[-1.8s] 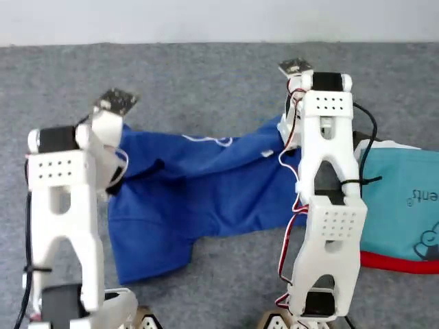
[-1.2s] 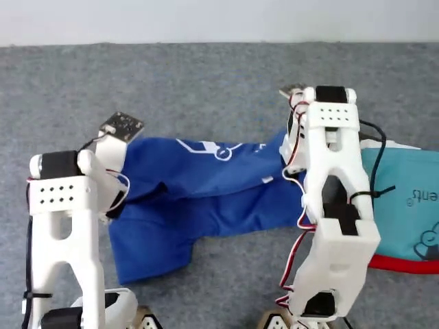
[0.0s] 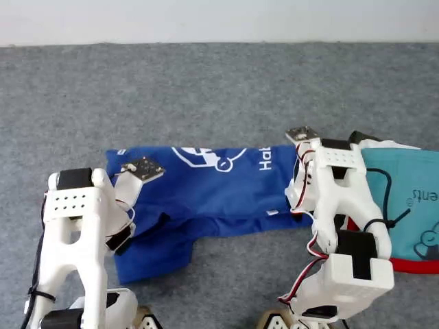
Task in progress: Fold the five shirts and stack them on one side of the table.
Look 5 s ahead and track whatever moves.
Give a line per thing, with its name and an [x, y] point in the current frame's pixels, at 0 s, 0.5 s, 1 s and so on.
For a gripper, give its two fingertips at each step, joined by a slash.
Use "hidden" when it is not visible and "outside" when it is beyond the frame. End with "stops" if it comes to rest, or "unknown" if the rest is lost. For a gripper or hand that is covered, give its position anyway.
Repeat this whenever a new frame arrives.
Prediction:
left gripper: [121, 252]/[117, 249] [122, 254]/[118, 251] [122, 256]/[118, 253] [122, 258]/[118, 255] [122, 258]/[118, 255] [122, 258]/[118, 255] [123, 263]/[119, 260] [125, 268]/[120, 265] [125, 262]/[118, 259] [123, 246]/[115, 241] [121, 228]/[113, 223]
right gripper: [296, 217]/[300, 215] [299, 206]/[305, 202] [302, 194]/[311, 189] [305, 182]/[316, 175] [292, 180]/[304, 174] [284, 179]/[295, 174] [294, 184]/[305, 180] [302, 190]/[313, 185] [306, 193]/[317, 188] [309, 193]/[320, 187] [311, 185]/[322, 180]

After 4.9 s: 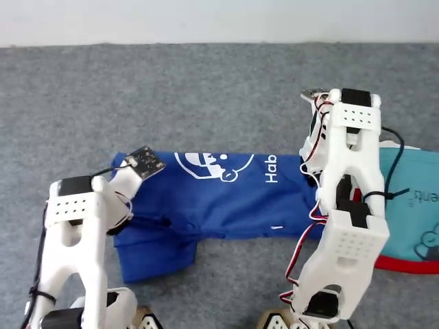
blue T-shirt: [211, 203] [211, 203] [211, 203] [211, 203] [211, 203] [211, 203] [212, 202] [213, 201] [216, 198] [219, 195] [219, 194]
left gripper: [120, 232]/[112, 226] [127, 214]/[119, 208] [128, 202]/[120, 196] [126, 195]/[115, 190] [131, 223]/[117, 216] [141, 271]/[126, 263] [140, 269]/[130, 262] [140, 266]/[134, 261] [140, 251]/[137, 247] [140, 225]/[137, 221] [142, 214]/[137, 210]
right gripper: [311, 185]/[322, 180] [311, 185]/[322, 180] [312, 182]/[324, 176] [308, 182]/[321, 176] [304, 194]/[318, 187] [304, 211]/[318, 203] stops

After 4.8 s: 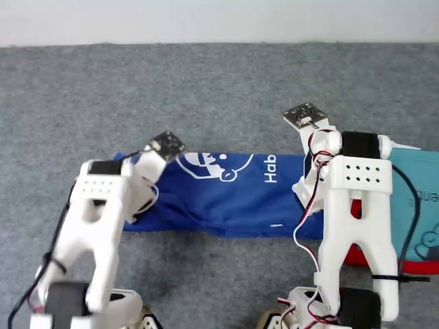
left gripper: [139, 217]/[135, 213] [147, 209]/[141, 205] [152, 199]/[136, 192] [149, 195]/[132, 188] [146, 212]/[130, 202] [163, 218]/[149, 206] [176, 212]/[165, 200] [184, 215]/[175, 206] [190, 218]/[182, 210] [174, 206]/[163, 197] [155, 184]/[141, 177]
right gripper: [304, 211]/[318, 203] [304, 211]/[318, 203] [304, 211]/[318, 203] [303, 212]/[319, 203] [302, 217]/[324, 206] [302, 221]/[332, 207] [298, 223]/[330, 208] [297, 223]/[328, 208] [301, 221]/[320, 212] [300, 215]/[306, 213] [292, 204]/[297, 202]

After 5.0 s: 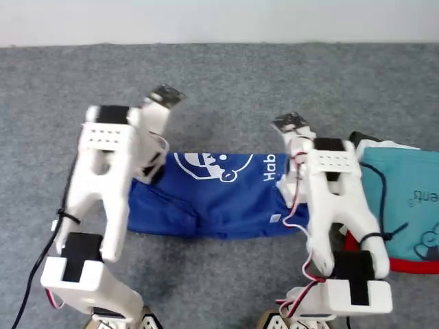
blue T-shirt: [215, 195] [192, 194] [176, 192] [167, 191] [163, 192] [160, 193] [159, 194] [157, 194] [156, 196] stops
left gripper: [155, 184]/[141, 177] [102, 184]/[83, 181] [103, 191]/[84, 188] [100, 195]/[82, 191] [86, 196]/[68, 194] [42, 196]/[24, 199] [31, 201]/[13, 205] [34, 204]/[16, 208] [34, 205]/[16, 208] [34, 205]/[16, 208] [52, 202]/[34, 204]
right gripper: [292, 204]/[297, 202] [244, 196]/[248, 193] [187, 198]/[191, 195] [151, 198]/[155, 194] [131, 200]/[134, 195] [120, 214]/[122, 210] [120, 216]/[122, 210] [115, 213]/[120, 203] [135, 199]/[148, 185] [161, 183]/[184, 163] [172, 175]/[199, 154]

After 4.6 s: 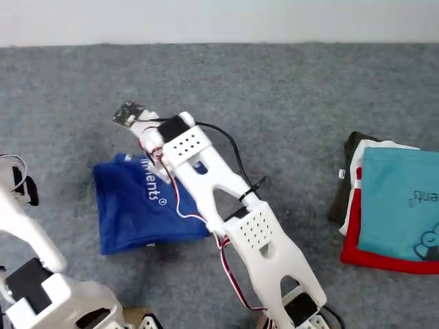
blue T-shirt: [154, 200] [157, 198] [159, 196] [159, 195] [159, 195] [158, 195] [182, 181] [206, 168] [240, 146] [289, 110] [336, 118]
left gripper: [34, 205]/[16, 208] [56, 202]/[38, 203] [82, 197]/[64, 197] [127, 190]/[109, 187] [128, 195]/[113, 193] [125, 196]/[111, 194] [125, 196]/[111, 194] [126, 196]/[112, 194] [126, 197]/[112, 195] stops
right gripper: [167, 180]/[191, 159] [173, 173]/[201, 153] [180, 171]/[214, 147] [187, 184]/[237, 145] [188, 188]/[235, 151] [185, 192]/[228, 152] [213, 175]/[242, 150] [242, 159]/[256, 148] [275, 135]/[281, 133] [316, 100]/[322, 99] [354, 104]/[359, 105]

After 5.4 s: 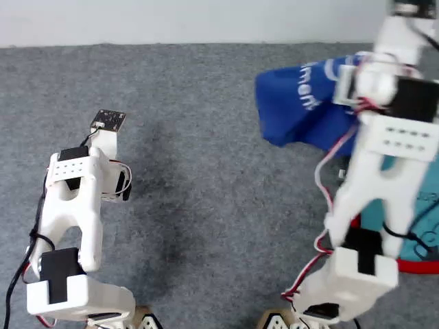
blue T-shirt: [322, 106] [396, 171] [404, 192] [405, 197] [405, 199] [407, 198] [410, 199] [414, 203] stops
left gripper: [126, 200]/[112, 197] [126, 200]/[112, 197] [126, 201]/[112, 198] [126, 203]/[112, 199] [126, 203]/[112, 199] [127, 207]/[112, 204] [128, 212]/[113, 209] [130, 220]/[116, 217] [132, 223]/[118, 219] stops
right gripper: [352, 98]/[358, 99] [438, 198]/[438, 202] [438, 224]/[438, 228] [438, 224]/[438, 229] [425, 187]/[436, 196] [422, 170]/[435, 181] [402, 173]/[416, 181] [355, 188]/[370, 192] [315, 215]/[329, 213] [311, 221]/[325, 219] [316, 217]/[329, 215]

